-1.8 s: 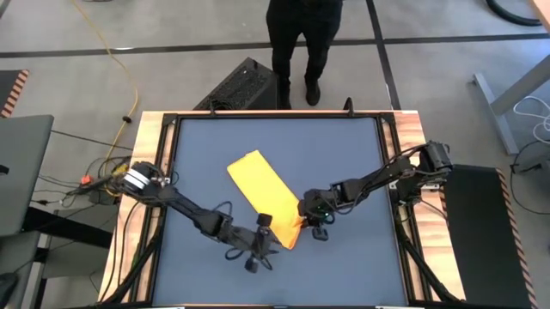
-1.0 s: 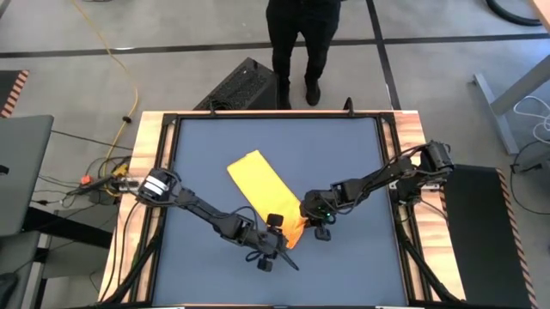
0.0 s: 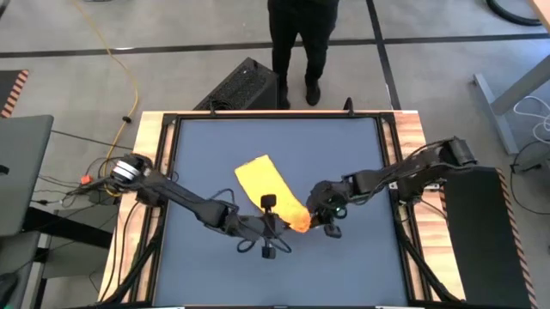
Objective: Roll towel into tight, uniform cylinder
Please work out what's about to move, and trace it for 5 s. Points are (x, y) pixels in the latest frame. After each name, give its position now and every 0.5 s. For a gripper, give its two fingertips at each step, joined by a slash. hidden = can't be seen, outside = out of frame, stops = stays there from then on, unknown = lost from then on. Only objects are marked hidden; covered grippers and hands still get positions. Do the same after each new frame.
folded yellow towel: (273, 195) (294, 214) (304, 224) (297, 222) (291, 220) (287, 225) (285, 233) (284, 236) (281, 235) (267, 229) (256, 222)
robot's left gripper: (293, 226)/(293, 226) (286, 219)/(286, 219) (282, 174)/(282, 174) (277, 188)/(277, 188) (291, 263)/(291, 263) (287, 272)/(287, 272) (275, 277)/(274, 279) (272, 243)/(272, 247) (268, 248)/(268, 250) (240, 229)/(240, 229) (242, 212)/(242, 212)
robot's right gripper: (309, 228)/(309, 227) (317, 215)/(316, 214) (297, 168)/(297, 167) (304, 184)/(304, 184) (322, 255)/(322, 255) (334, 257)/(331, 252) (290, 219)/(287, 213) (284, 200)/(282, 195) (279, 189)/(278, 184) (284, 185)/(283, 179) (292, 188)/(291, 183)

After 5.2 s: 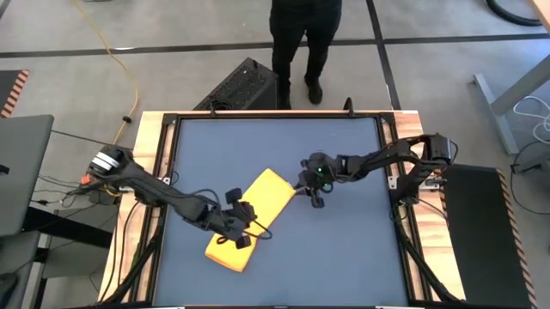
robot's left gripper: (258, 216)/(258, 216) (276, 192)/(278, 197) (271, 181)/(273, 186) (266, 181)/(269, 186) (265, 184)/(267, 188) (264, 183)/(266, 187) (264, 181)/(266, 185) (264, 182)/(266, 186) (267, 183)/(269, 187) stops
robot's right gripper: (294, 195)/(293, 190) (296, 205)/(294, 199) (293, 206)/(291, 200) (292, 206)/(290, 201) (289, 187)/(288, 181) (292, 184)/(291, 178) (291, 188)/(290, 182) (289, 183)/(289, 183) (295, 178)/(295, 178) (298, 194)/(297, 192) (311, 200)/(308, 194)

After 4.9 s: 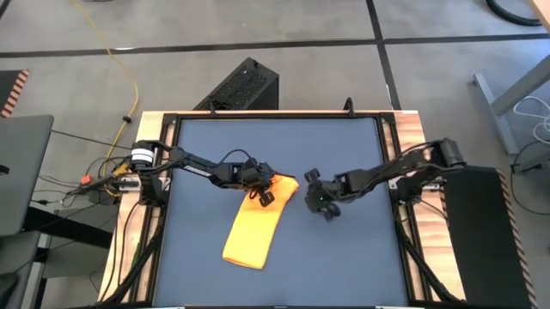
folded yellow towel: (259, 220) (257, 223) (257, 222) (257, 221) (259, 218) (263, 210) (262, 199) (262, 199) (261, 201) (257, 213) (253, 216)
robot's left gripper: (266, 186)/(266, 186) (270, 191)/(270, 191) (270, 180)/(272, 185) (268, 172)/(272, 179) (269, 174)/(273, 181) (277, 160)/(277, 160) (269, 153)/(269, 153) (263, 145)/(266, 150) (267, 213)/(268, 217) (262, 223)/(263, 226) (250, 224)/(251, 228)
robot's right gripper: (308, 200)/(306, 194) (303, 206)/(301, 200) (301, 217)/(299, 211) (301, 216)/(299, 210) (300, 216)/(299, 211) (300, 211)/(299, 206) (290, 196)/(289, 190) (288, 172)/(288, 167) (277, 173)/(278, 167) (285, 187)/(286, 182) (292, 204)/(291, 198)

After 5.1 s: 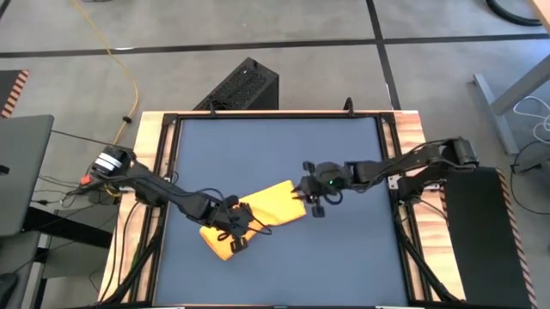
folded yellow towel: (253, 216) (253, 216) (254, 217) (263, 202) (272, 201) (273, 201) (275, 203) (284, 211) (284, 211) (283, 208) (276, 194)
robot's left gripper: (250, 226)/(250, 230) (244, 229)/(245, 233) (229, 245)/(231, 248) (209, 222)/(211, 226) (234, 203)/(236, 206) (227, 209)/(229, 212) (221, 184)/(221, 185) (221, 169)/(221, 169) (240, 181)/(240, 181) (249, 180)/(249, 180) (246, 158)/(246, 158)
robot's right gripper: (291, 198)/(290, 192) (282, 197)/(281, 191) (281, 198)/(279, 193) (302, 196)/(301, 191) (310, 206)/(309, 201) (306, 202)/(304, 198) (305, 222)/(303, 218) (303, 214)/(301, 209) (295, 212)/(293, 208) (293, 207)/(291, 203) (293, 205)/(292, 201)

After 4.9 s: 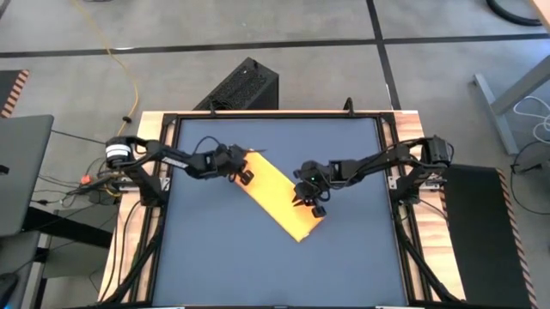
folded yellow towel: (277, 195) (272, 191) (272, 191) (275, 197) (271, 199) (268, 202) (264, 204) (260, 210) (256, 219) stops
robot's left gripper: (246, 162)/(246, 162) (251, 152)/(251, 152) (262, 191)/(262, 191) (261, 192)/(261, 192) (253, 203)/(253, 203) (269, 244)/(269, 244) (277, 242)/(277, 242) (269, 240)/(269, 240) (251, 270)/(251, 270) (250, 274)/(250, 274) (247, 286)/(246, 290)
robot's right gripper: (293, 206)/(292, 202) (297, 206)/(295, 202) (303, 205)/(302, 201) (299, 225)/(298, 221) (294, 236)/(292, 232) (298, 235)/(296, 231) (301, 240)/(299, 235) (300, 236)/(298, 232) (300, 240)/(298, 236) (299, 255)/(295, 251) (292, 283)/(289, 278)

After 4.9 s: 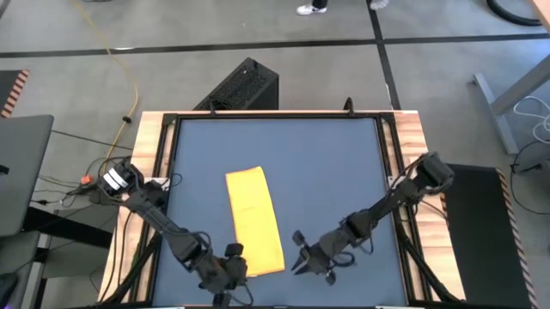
robot's left gripper: (247, 283)/(246, 285) (248, 281)/(245, 292) (248, 273)/(246, 284) (250, 264)/(249, 273) (250, 273)/(250, 273) (249, 279)/(249, 279) (247, 280)/(246, 286) (256, 280)/(255, 287) (262, 282)/(260, 288) (257, 278)/(257, 279) (257, 274)/(257, 274)
robot's right gripper: (295, 276)/(291, 271) (288, 286)/(281, 278) (283, 274)/(276, 266) (284, 269)/(280, 263) (284, 268)/(283, 267) (286, 270)/(285, 269) (286, 270)/(285, 267) (286, 270)/(285, 267) (286, 269)/(285, 267) (286, 270)/(285, 267) (290, 275)/(289, 272)

